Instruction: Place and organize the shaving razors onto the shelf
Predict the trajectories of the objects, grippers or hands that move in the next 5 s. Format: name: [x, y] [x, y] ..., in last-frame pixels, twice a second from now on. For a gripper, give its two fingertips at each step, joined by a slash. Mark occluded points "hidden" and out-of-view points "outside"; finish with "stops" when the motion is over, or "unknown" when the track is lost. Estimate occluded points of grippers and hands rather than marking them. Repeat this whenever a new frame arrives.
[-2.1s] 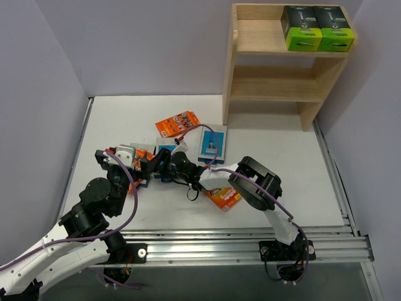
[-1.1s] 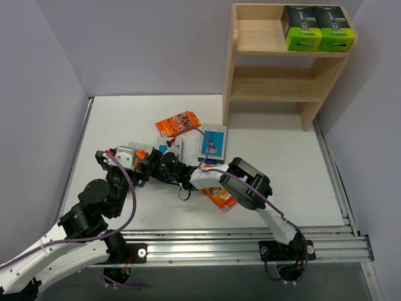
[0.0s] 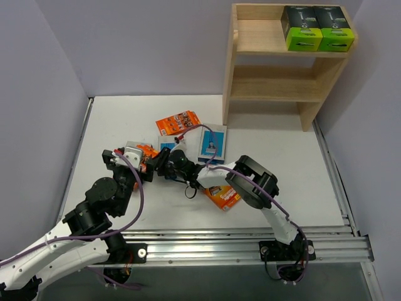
orange razor box: [143, 166] [162, 163] [194, 160] [215, 163] [213, 169] [211, 175] [212, 175] [210, 177] [203, 169] [191, 151] [196, 139]
robot's left gripper: [125, 147]/[151, 154] [125, 147]/[151, 154] [158, 149]/[179, 163] [174, 156]/[189, 169] [184, 162]/[195, 175] [193, 163]/[201, 176] [192, 167]/[202, 176] [203, 172]/[207, 178] [202, 171]/[204, 174] [183, 149]/[188, 153] [188, 141]/[193, 147]
robot's right gripper: [147, 163]/[151, 165] [170, 156]/[173, 158] [208, 154]/[211, 155] [229, 159]/[231, 159] [228, 164]/[229, 162] [225, 168]/[226, 168] [227, 168]/[227, 168] [224, 170]/[224, 170] [226, 169]/[226, 167] [230, 156]/[233, 153] [230, 128]/[238, 129]

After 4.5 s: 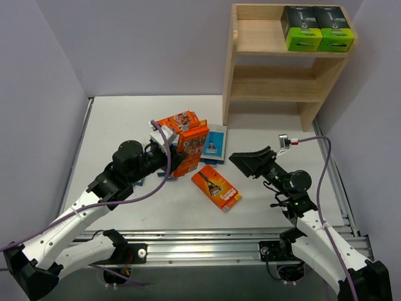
orange razor box: [190, 149] [196, 138] [197, 145] [200, 147] [201, 151] [202, 153] [201, 155] [204, 152] [211, 147] [220, 128] [242, 81]
robot's left gripper: [183, 149]/[188, 153] [188, 141]/[193, 147] [196, 148]/[198, 152] [199, 150]/[200, 154] [200, 155]/[201, 158] [200, 157]/[201, 160] [200, 158]/[201, 161] [191, 155]/[197, 163] [188, 153]/[198, 166] [175, 150]/[189, 165] [149, 145]/[172, 158]
robot's right gripper: [230, 156]/[233, 153] [230, 128]/[238, 129] [227, 136]/[235, 140] [231, 143]/[235, 145] [228, 142]/[235, 145] [227, 142]/[231, 144] [226, 144]/[229, 146] [227, 146]/[230, 147] [233, 148]/[235, 151] [247, 128]/[249, 132] [276, 77]/[276, 81]

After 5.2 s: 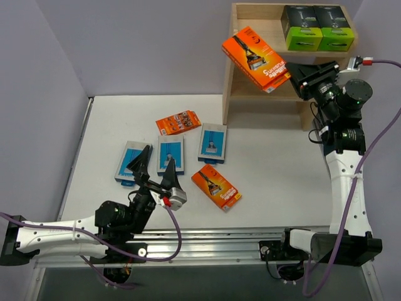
orange razor box: [256, 60] [262, 45] [268, 31] [264, 29] [258, 33] [253, 34] stops
robot's left gripper: [150, 145]/[173, 158] [149, 146]/[173, 159] [150, 146]/[174, 160] [141, 145]/[168, 159] [139, 145]/[166, 159] [138, 146]/[165, 160] [137, 147]/[164, 161] [137, 147]/[164, 161] [141, 148]/[167, 163] [144, 149]/[169, 164] [146, 150]/[171, 165]
robot's right gripper: [288, 64]/[288, 69] [310, 45]/[310, 51] [302, 37]/[303, 43] [287, 36]/[289, 42] [275, 40]/[278, 46] [267, 41]/[270, 46] [258, 37]/[265, 48] [255, 37]/[265, 51] [259, 41]/[270, 56] [262, 48]/[270, 60] [261, 49]/[266, 57]

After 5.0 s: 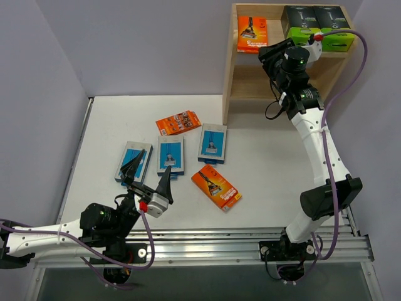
robot's right gripper: [261, 49]/[266, 57] [260, 50]/[263, 55] [260, 46]/[263, 50] [260, 44]/[262, 48] [259, 43]/[262, 47] [257, 42]/[260, 47] [255, 36]/[260, 46] [255, 36]/[260, 46] [254, 36]/[259, 46] [249, 38]/[254, 46] [246, 34]/[252, 46]

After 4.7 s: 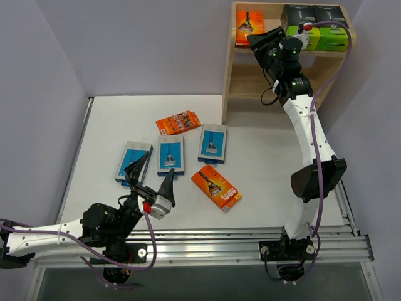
robot's left gripper: [151, 152]/[174, 168] [151, 152]/[174, 168] [153, 152]/[175, 168] [153, 152]/[175, 168] [156, 152]/[178, 169] [162, 152]/[182, 169] [161, 147]/[180, 163] [165, 144]/[183, 158] [163, 137]/[180, 151] stops
robot's right gripper: [248, 38]/[253, 46] [245, 31]/[253, 46] [243, 31]/[252, 47] [241, 33]/[249, 47] [237, 47]/[245, 62] [237, 70]/[249, 80] [236, 131]/[249, 136] [234, 169]/[244, 173] [237, 190]/[244, 194] [235, 197]/[242, 201] [235, 195]/[242, 200]

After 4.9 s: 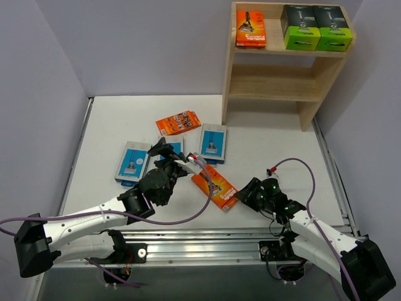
orange razor box: [216, 187] [216, 187] [215, 187] [214, 186] [212, 186] [212, 185] [211, 183] [211, 183] [206, 188] [199, 192] [196, 195]
robot's left gripper: [164, 137]/[181, 151] [166, 137]/[182, 152] [166, 138]/[183, 152] [167, 138]/[183, 153] [165, 137]/[182, 152] [166, 137]/[183, 152] [167, 140]/[190, 148] [177, 191]/[194, 190] [188, 201]/[201, 195] [187, 202]/[199, 194] [184, 203]/[196, 194]
robot's right gripper: [235, 195]/[242, 200] [234, 191]/[241, 197] [233, 190]/[237, 193] [234, 191]/[237, 194] [232, 189]/[235, 191] [232, 185]/[234, 187] [232, 183]/[233, 185] [232, 185]/[233, 186] [227, 188]/[228, 189] [218, 192]/[219, 193] [213, 199]/[214, 200]

